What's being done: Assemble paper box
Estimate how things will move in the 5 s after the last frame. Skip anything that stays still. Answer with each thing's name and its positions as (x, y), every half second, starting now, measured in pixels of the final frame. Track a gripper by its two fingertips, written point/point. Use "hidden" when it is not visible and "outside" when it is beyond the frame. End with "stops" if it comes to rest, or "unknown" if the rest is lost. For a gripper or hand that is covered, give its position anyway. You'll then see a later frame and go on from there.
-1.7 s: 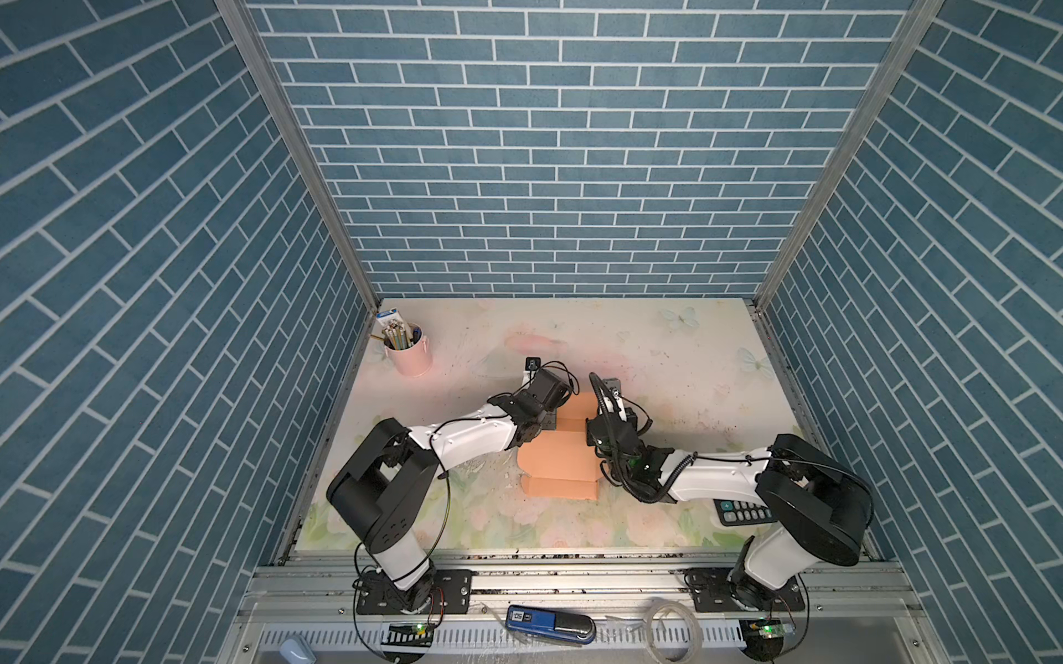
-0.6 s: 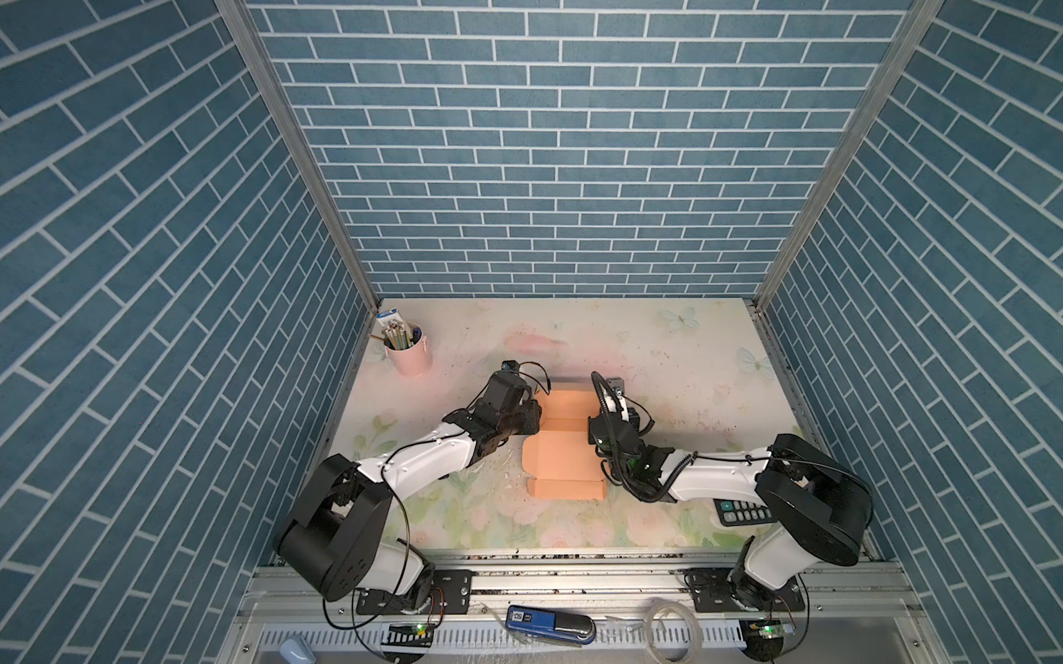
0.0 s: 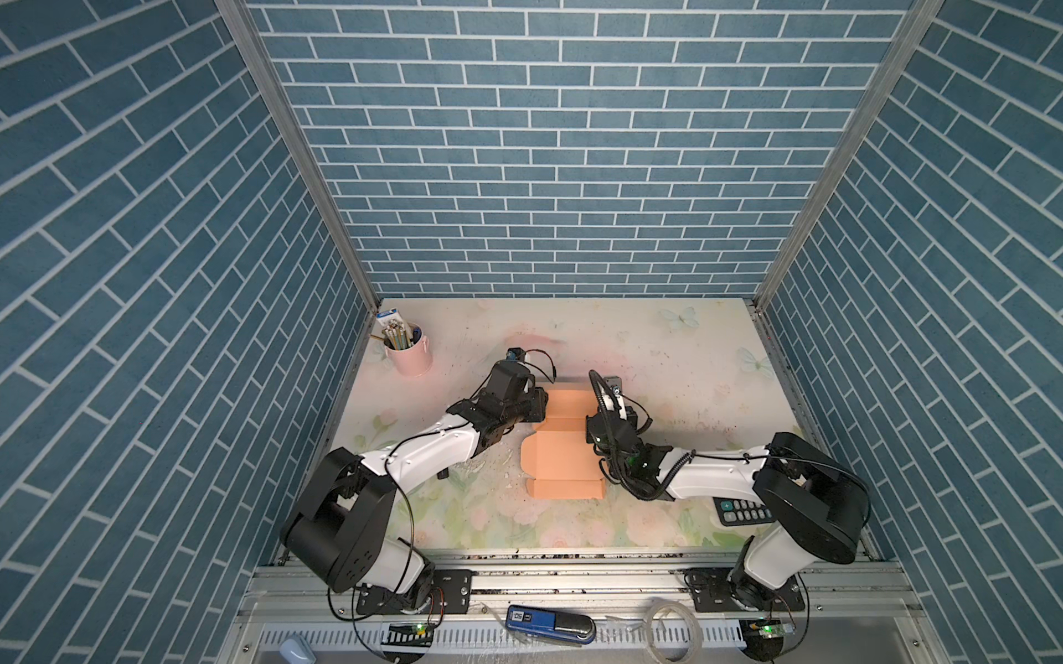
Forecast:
robot's left gripper: (530, 397)/(547, 397) (527, 398)/(547, 399) (524, 400)/(541, 401) (530, 406)/(540, 407) (533, 402)/(540, 403) (532, 397)/(541, 398) (533, 397)/(536, 398) (532, 394)/(534, 395) (524, 388)/(526, 388) (522, 391)/(525, 392) (521, 396)/(547, 399)

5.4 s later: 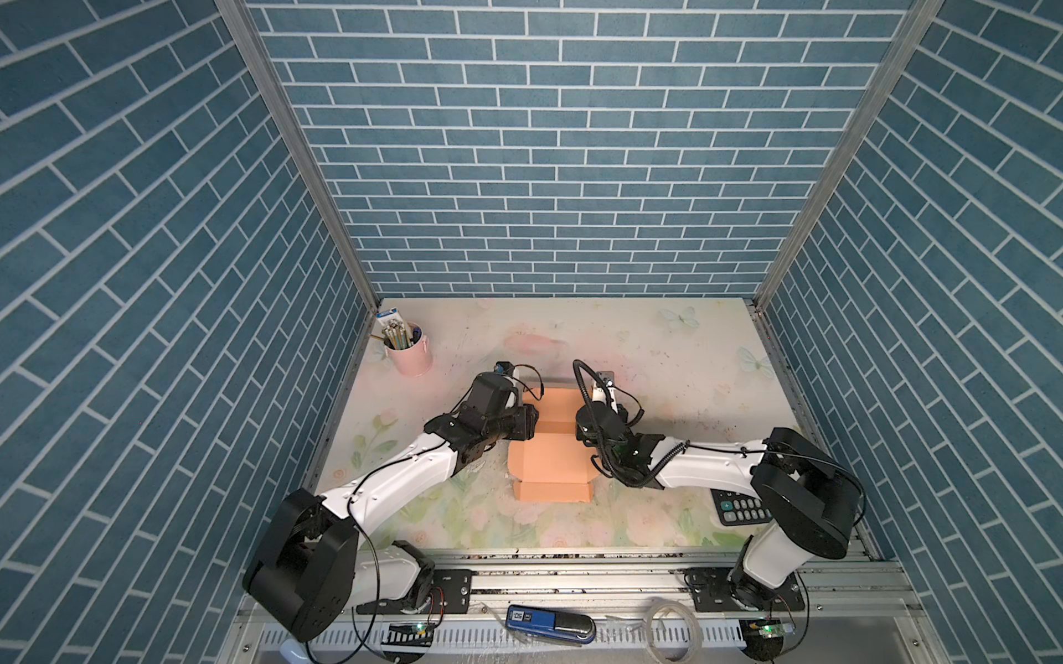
orange paper box: (553, 445) (555, 447) (558, 452) (561, 461) (563, 467) (564, 469) (564, 469) (563, 468) (562, 467) (561, 462) (560, 457)
robot's left gripper: (514, 414)/(538, 415) (519, 416)/(534, 418) (528, 417)/(532, 417) (537, 422)/(539, 422) (537, 434)/(539, 435) (536, 439)/(541, 441) (534, 439)/(538, 441) (536, 436)/(538, 437) (532, 440)/(541, 445) (533, 430)/(555, 435) (522, 421)/(547, 422)
robot's right gripper: (590, 401)/(592, 401) (589, 403)/(590, 403) (593, 403)/(594, 403) (604, 412)/(605, 412) (603, 429)/(604, 429) stops

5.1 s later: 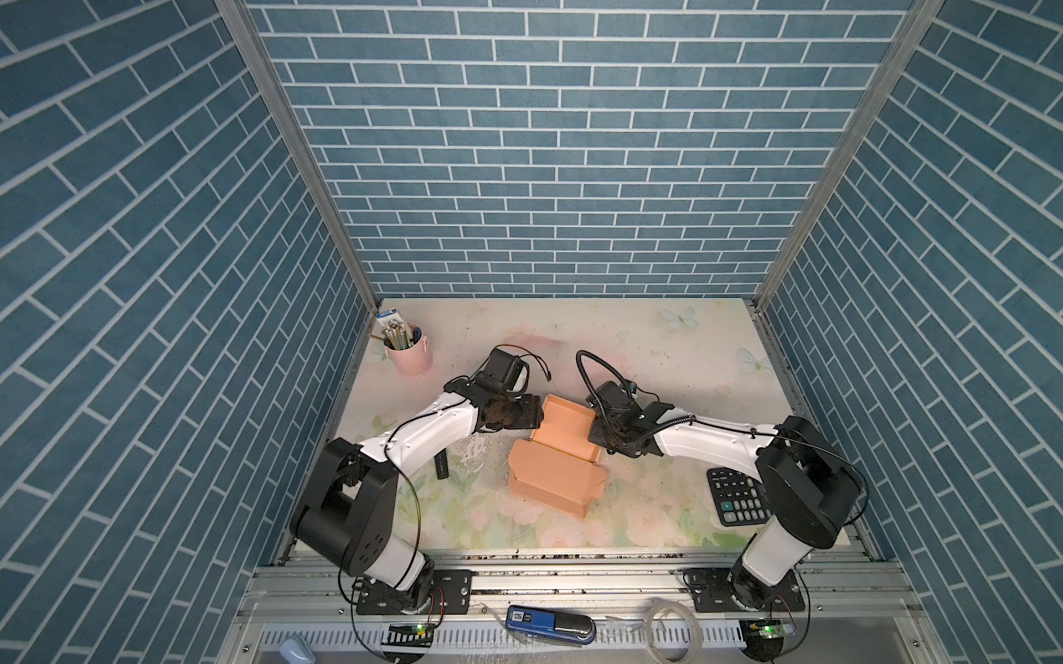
orange paper box: (560, 456) (560, 461) (573, 455) (580, 444) (585, 433) (589, 435) (591, 438) (590, 438) (583, 433) (575, 428) (570, 423)
robot's left gripper: (518, 418)/(543, 417) (502, 419)/(530, 413) (498, 429)/(527, 423) (493, 415)/(523, 412) (500, 399)/(531, 403) (535, 392)/(562, 409) (555, 406)/(573, 424) (543, 407)/(558, 418) (512, 413)/(528, 416) stops
robot's right gripper: (603, 433)/(604, 433) (596, 421)/(604, 424) (594, 404)/(604, 407) (565, 389)/(582, 390) (568, 371)/(586, 371) (613, 383)/(630, 387) (661, 401)/(677, 409) (665, 404)/(680, 412) (657, 407)/(673, 414) (636, 419)/(651, 425) (620, 417)/(631, 425)

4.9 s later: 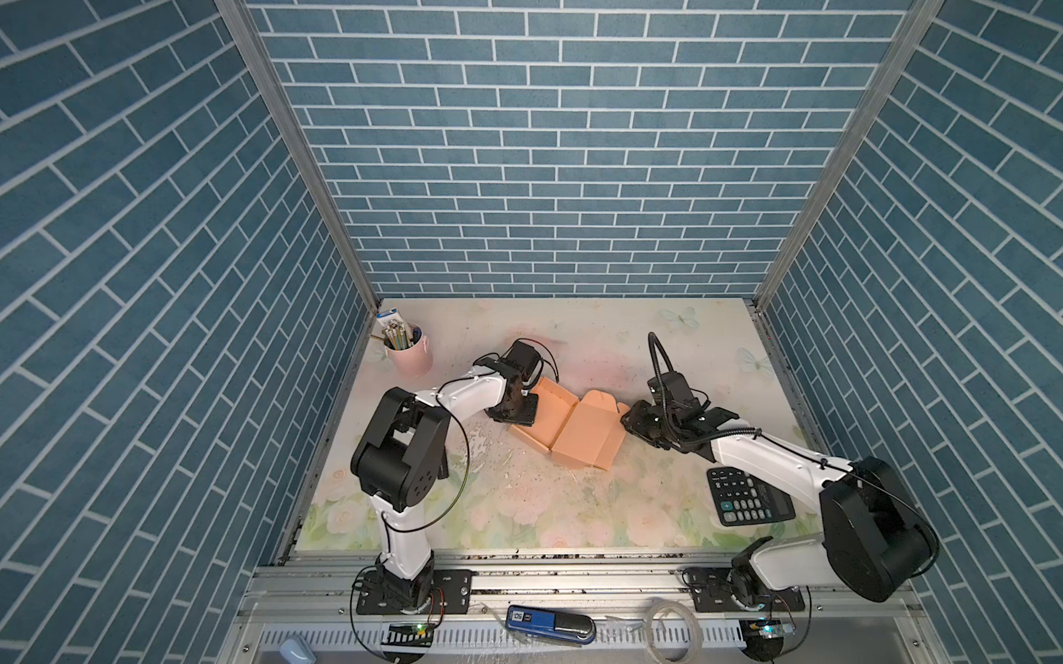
black highlighter with pink cap: (440, 456) (440, 456) (440, 456) (440, 456) (440, 456) (440, 456) (442, 456) (451, 453) (465, 444) (500, 416) (536, 414)
robot's left gripper: (512, 417)/(529, 420) (511, 417)/(530, 420) (495, 393)/(528, 395) (441, 427)/(480, 419) (422, 460)/(457, 451) (428, 456)/(456, 447) (436, 458)/(454, 452) (444, 453)/(455, 449) (458, 445)/(470, 442) (497, 401)/(509, 402) (534, 416)/(546, 418)
robot's right gripper: (623, 419)/(635, 427) (618, 412)/(618, 412) (618, 395)/(619, 395) stops

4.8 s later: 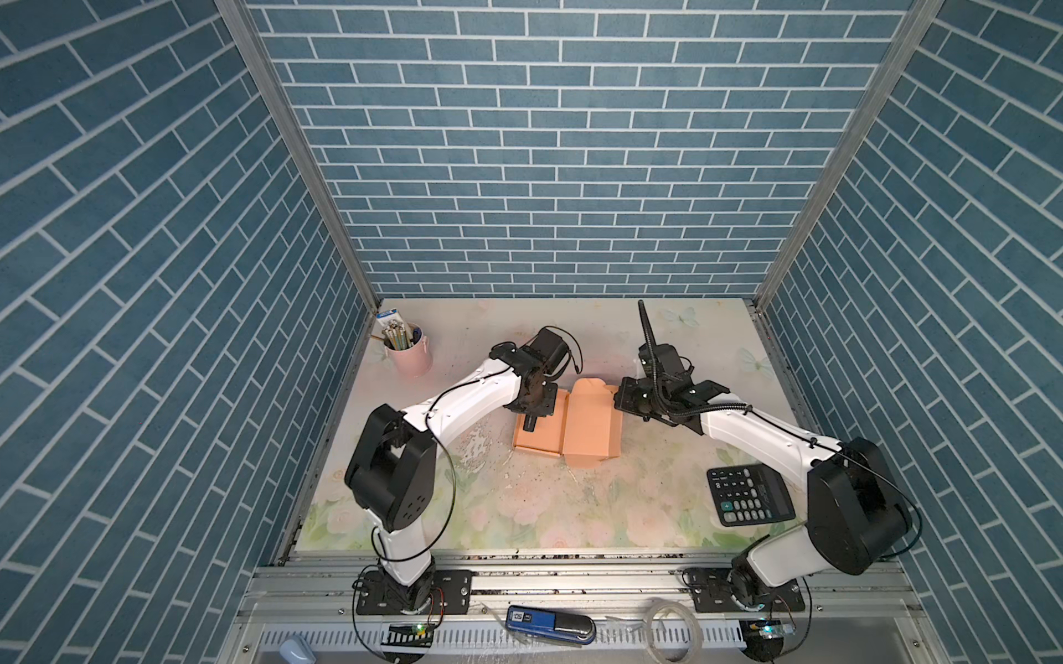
black highlighter with pink cap: (533, 410) (541, 423) (546, 428) (558, 428) (563, 427) (564, 429) (565, 430) (565, 431) (567, 432) (571, 432) (575, 432)
robot's left gripper: (529, 406)/(541, 408) (537, 419)/(549, 422) (536, 418)/(562, 423) (532, 394)/(560, 397) (523, 411)/(550, 411) (534, 422)/(560, 421) (538, 427)/(563, 426) (540, 428)/(565, 426) (526, 423)/(554, 419) (510, 436)/(531, 431) (535, 462)/(556, 460)
robot's right gripper: (616, 397)/(616, 397) (617, 397)/(617, 397) (620, 400)/(620, 400) (627, 393)/(627, 393) (623, 376)/(623, 376) (612, 376)/(612, 376) (596, 366)/(604, 369) (574, 369)/(581, 372) stops

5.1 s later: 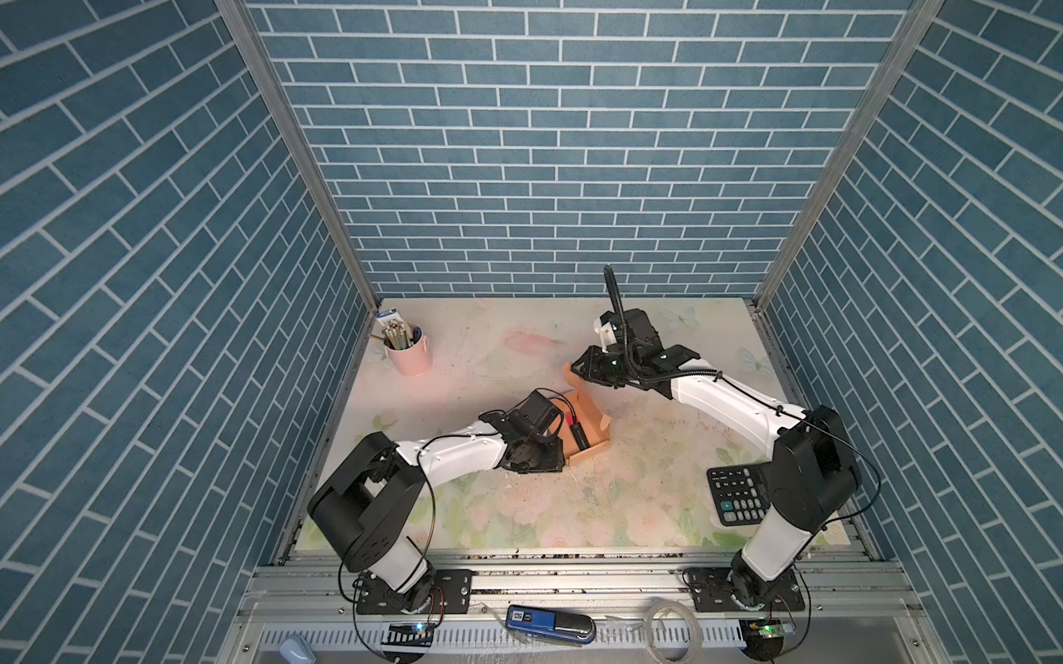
orange paper box: (578, 417) (587, 412) (591, 408) (595, 403) (595, 403) (594, 403) (591, 401) (588, 392) stops
robot's left gripper: (543, 464)/(564, 463) (579, 469)/(603, 471) (569, 470)/(598, 474) (522, 440)/(550, 437) (530, 392)/(557, 390) (543, 378)/(569, 380) (553, 370)/(578, 376) (552, 359)/(574, 364) (565, 353)/(582, 362) (571, 359)/(580, 364) (564, 361)/(568, 363)
robot's right gripper: (572, 367)/(580, 370) (600, 367)/(608, 369) (634, 357)/(642, 359) (656, 405)/(665, 408) (644, 409)/(653, 412) (638, 409)/(645, 411) (634, 403)/(634, 403) (628, 397)/(628, 397) stops

